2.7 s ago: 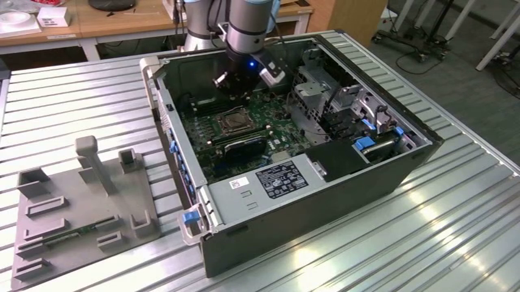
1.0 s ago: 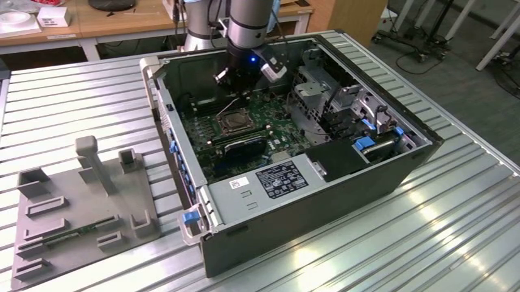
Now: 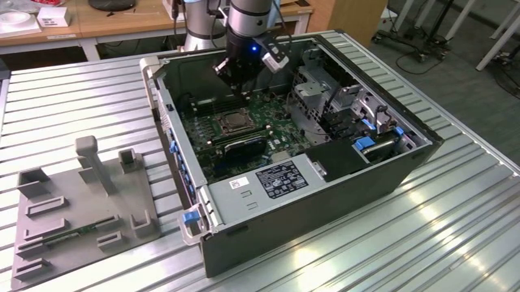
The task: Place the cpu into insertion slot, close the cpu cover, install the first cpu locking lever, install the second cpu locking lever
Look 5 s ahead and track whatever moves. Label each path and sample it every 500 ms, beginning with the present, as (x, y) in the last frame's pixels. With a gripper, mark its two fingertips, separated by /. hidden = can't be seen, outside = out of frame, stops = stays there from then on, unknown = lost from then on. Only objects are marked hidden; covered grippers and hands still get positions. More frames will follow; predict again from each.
metal cpu locking lever: (226, 102) (225, 101) (224, 101) (223, 101) (221, 101) (218, 101) (216, 101) (214, 101) stops
gripper: (237, 95)/(237, 95) (237, 92)/(237, 92) (237, 92)/(237, 92) (234, 93)/(234, 93) (229, 94)/(229, 94) (224, 95)/(224, 95) (221, 96)/(220, 96) (218, 97)/(218, 97) stops

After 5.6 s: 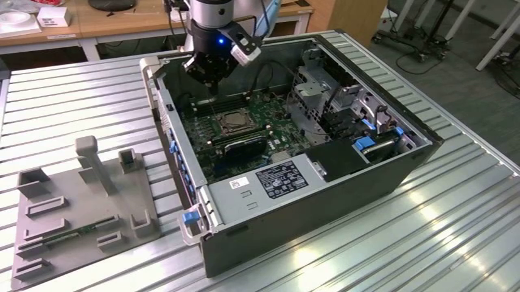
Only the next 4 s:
gripper: (215, 93)/(214, 94) (214, 93)/(214, 93) (213, 94)/(212, 94) (212, 93)/(212, 93) (212, 92)/(211, 92) (210, 92)/(210, 92) (209, 91)/(209, 91) (205, 92)/(205, 92) (203, 95)/(203, 95)

